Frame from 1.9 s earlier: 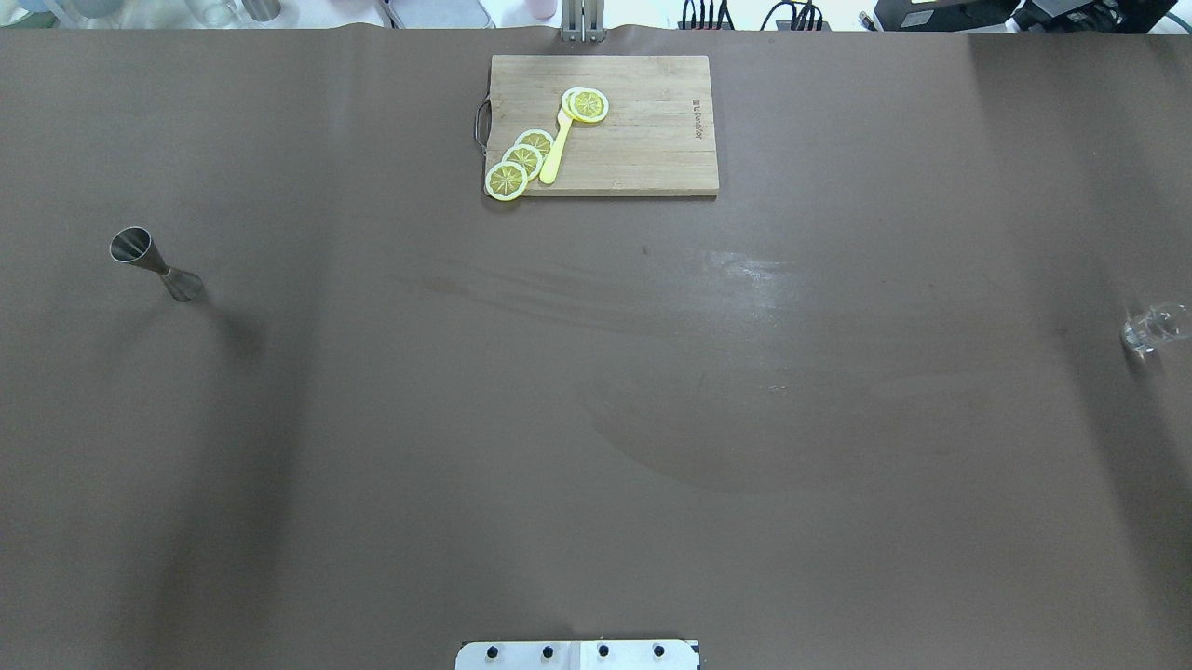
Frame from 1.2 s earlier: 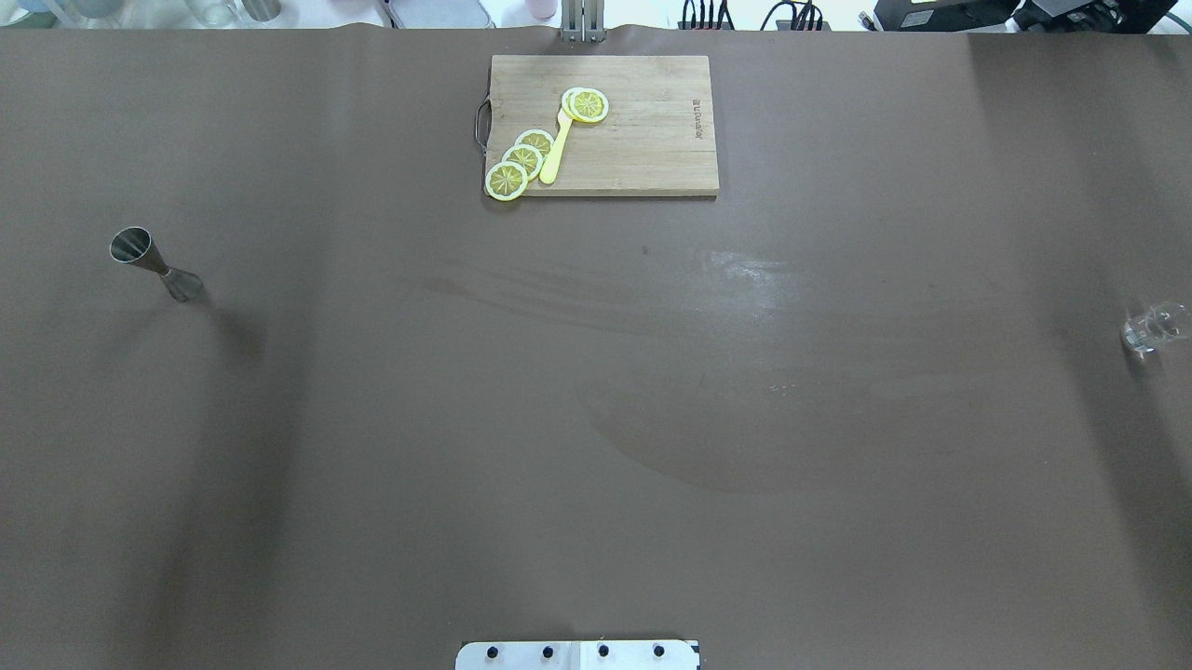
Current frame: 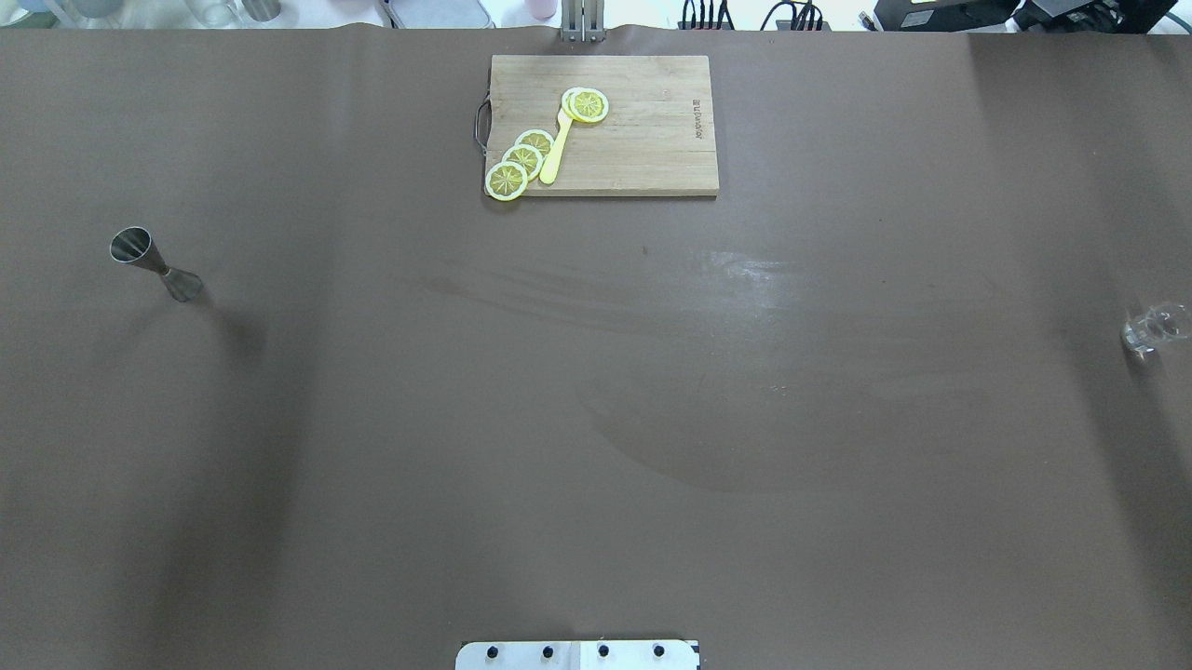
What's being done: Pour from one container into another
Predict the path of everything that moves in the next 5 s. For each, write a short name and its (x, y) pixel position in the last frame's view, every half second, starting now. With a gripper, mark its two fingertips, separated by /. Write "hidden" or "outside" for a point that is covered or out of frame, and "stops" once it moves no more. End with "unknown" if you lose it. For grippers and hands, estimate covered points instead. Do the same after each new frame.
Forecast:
robot's left gripper: outside outside outside outside outside outside outside/(56, 124) (16, 145)/(99, 143) (42, 191)/(123, 185) (65, 230)/(144, 223) (83, 268)/(160, 262)
robot's right gripper: outside outside outside outside outside outside outside outside (1175, 357)/outside (1162, 357)/(1190, 309) (1157, 349)/(1187, 302)

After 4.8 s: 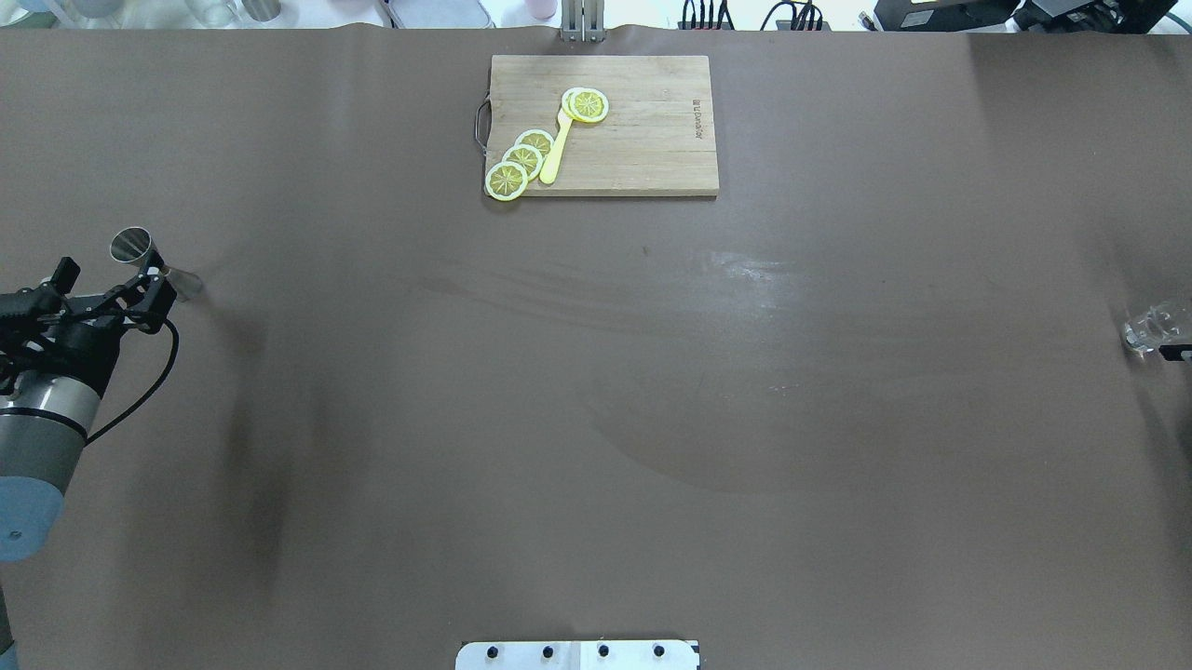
steel double-cone jigger: (158, 266) (158, 266) (158, 266) (158, 266) (158, 266) (158, 266) (158, 266) (158, 262) (157, 259) (163, 243) (219, 214)
small clear glass cup: (1157, 329) (1157, 329) (1157, 329) (1157, 329) (1157, 329) (1157, 329) (1156, 328) (1153, 322) (1151, 316) (1142, 304) (1100, 276)
robot's left gripper: (78, 260)/(156, 254) (91, 273)/(167, 266) (105, 265)/(178, 256) (117, 257)/(187, 246) (128, 258)/(196, 246) (130, 258)/(194, 246) (129, 258)/(194, 246) (142, 254)/(187, 246) (155, 248)/(174, 244) (166, 231)/(184, 228) (219, 204)/(236, 202)
robot's right gripper: (1158, 350)/(1186, 303) (1161, 351)/(1190, 304) (1145, 351)/(1177, 306) (1130, 348)/(1161, 303) (1121, 343)/(1152, 300) (1119, 342)/(1147, 302) (1117, 336)/(1137, 309) (1117, 334)/(1133, 311) (1116, 332)/(1132, 308) (1113, 328)/(1128, 301) (1073, 296)/(1086, 267)

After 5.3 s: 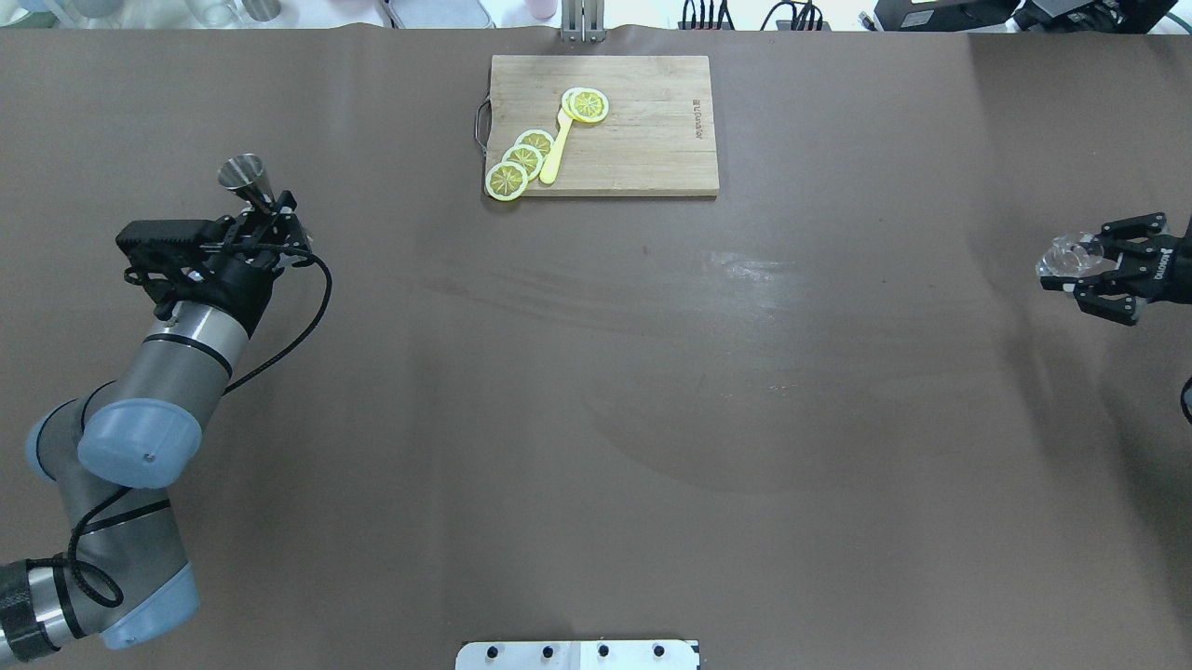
steel double-cone jigger: (263, 201) (322, 194) (379, 199) (436, 205) (481, 202) (538, 210) (583, 235) (619, 269) (647, 299) (658, 305) (660, 303)
small clear glass cup: (1069, 259) (992, 230) (927, 219) (885, 230) (847, 240) (810, 255) (782, 262) (769, 263) (757, 267) (740, 278) (742, 285)
robot's left gripper: (272, 197)/(289, 197) (324, 186)/(341, 192) (387, 198)/(402, 207) (453, 213)/(462, 228) (489, 202)/(493, 217) (549, 211)/(552, 226) (595, 247)/(597, 263) (635, 278)/(637, 295) (657, 310)/(659, 326) (666, 312)/(669, 328) (669, 309)/(672, 325)
robot's right gripper: (1038, 281)/(1048, 251) (957, 248)/(966, 218) (898, 245)/(907, 213) (855, 260)/(863, 227) (825, 273)/(833, 240) (791, 294)/(797, 260) (760, 300)/(766, 267) (751, 304)/(758, 271) (739, 302)/(747, 270) (725, 323)/(732, 287) (730, 336)/(733, 299)

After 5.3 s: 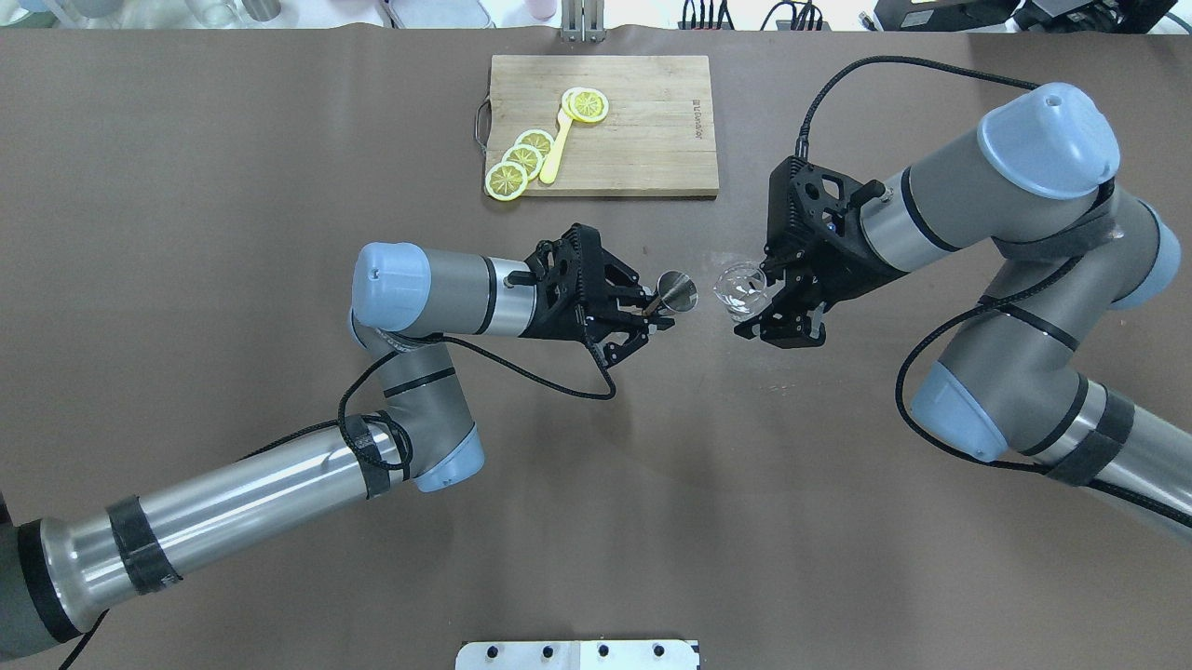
small clear glass cup: (743, 289) (733, 288) (724, 287) (721, 288) (714, 285) (710, 289) (710, 290) (710, 290) (712, 288) (717, 288) (727, 289)

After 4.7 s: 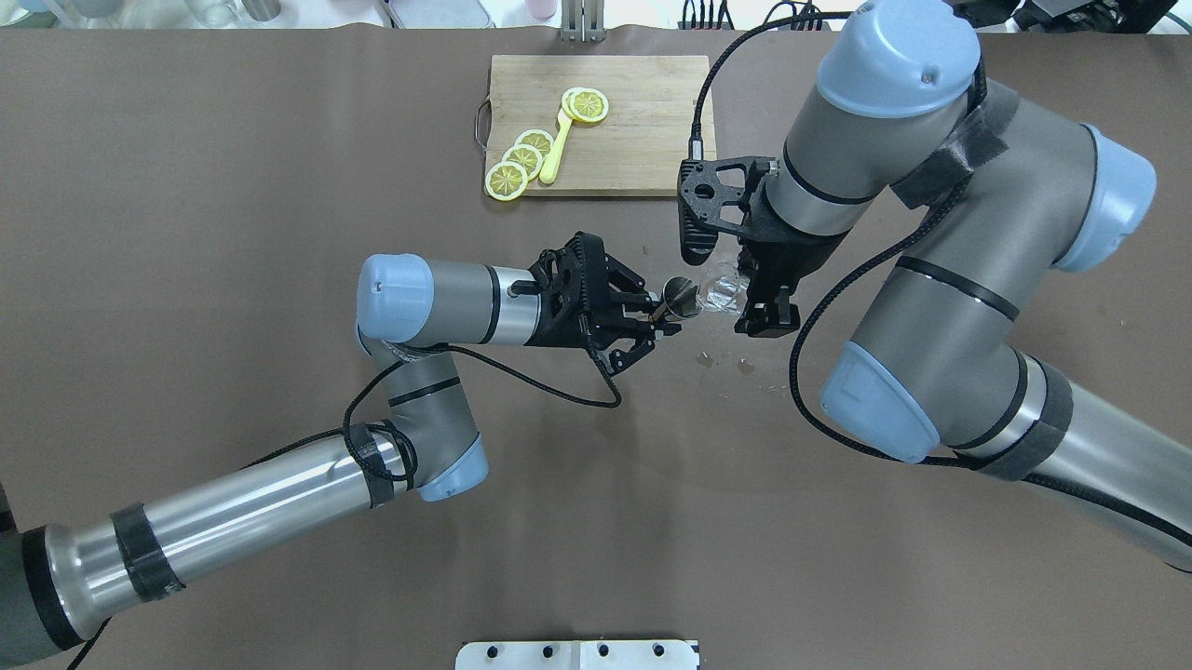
steel double-cone jigger: (667, 307) (665, 303) (649, 289) (577, 263) (506, 236) (436, 214) (374, 194) (330, 186) (290, 190) (252, 188) (218, 184)
small clear glass cup: (723, 289) (738, 289) (801, 289) (886, 301) (971, 313) (1042, 326) (1076, 337) (1068, 326) (1029, 312) (995, 314) (978, 320)
robot's left gripper: (676, 314)/(679, 330) (678, 312)/(681, 328) (660, 296)/(664, 313) (587, 279)/(592, 294) (519, 238)/(529, 252) (449, 208)/(462, 220) (384, 185)/(399, 193) (338, 178)/(353, 184) (291, 182)/(308, 185) (258, 179)/(275, 180) (207, 172)/(225, 171)
robot's right gripper: (740, 333)/(734, 293) (741, 327)/(738, 286) (800, 332)/(803, 293) (889, 348)/(898, 312) (952, 343)/(961, 309) (1015, 351)/(1024, 317) (1051, 360)/(1061, 328) (1036, 344)/(1048, 313) (999, 327)/(1010, 297) (960, 333)/(971, 304) (947, 339)/(957, 310)

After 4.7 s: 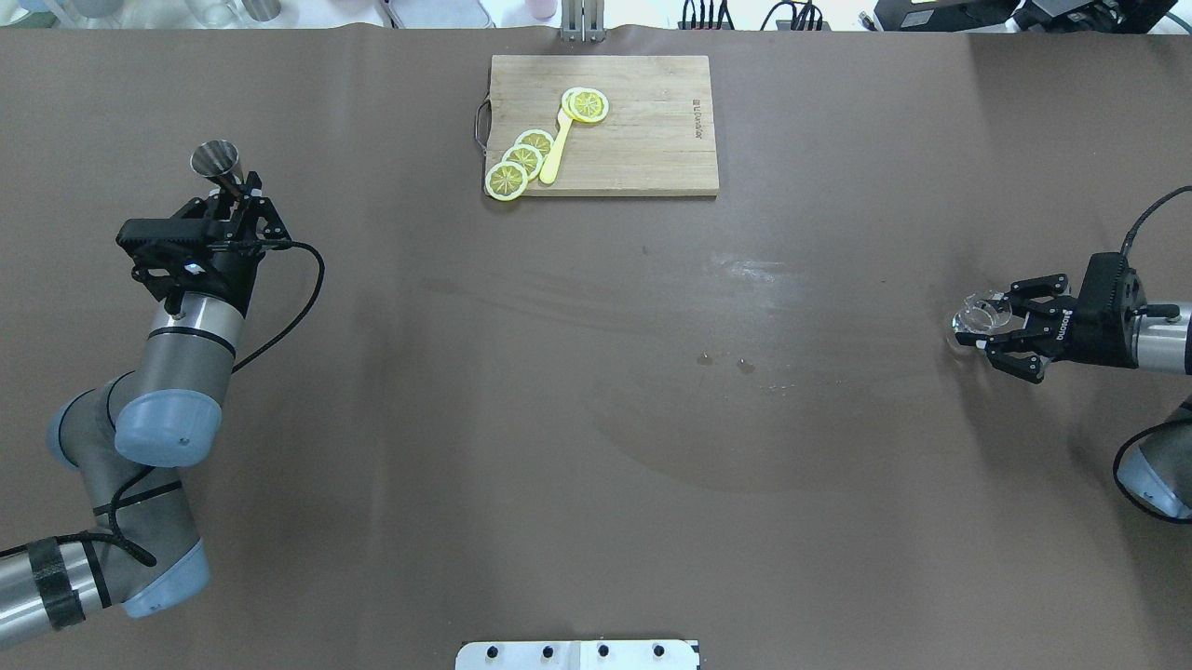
steel double-cone jigger: (236, 186) (205, 183) (174, 179) (148, 180) (144, 201) (150, 221) (159, 239) (167, 254) (176, 263) (185, 272) (186, 274)
robot's left gripper: (239, 176)/(256, 176) (192, 170)/(210, 169) (163, 162)/(182, 159) (137, 160)/(157, 156) (136, 187)/(153, 182) (131, 202)/(147, 196) (139, 220)/(154, 214) (167, 248)/(183, 242) (173, 257)/(191, 250) (164, 264)/(205, 249) (152, 274)/(219, 248)
robot's right gripper: (953, 337)/(963, 307) (945, 339)/(955, 309) (941, 341)/(951, 311) (944, 346)/(954, 317) (945, 355)/(960, 313) (950, 364)/(969, 309) (978, 384)/(995, 328) (1049, 410)/(1063, 353) (1149, 418)/(1160, 367) (1190, 403)/outside outside

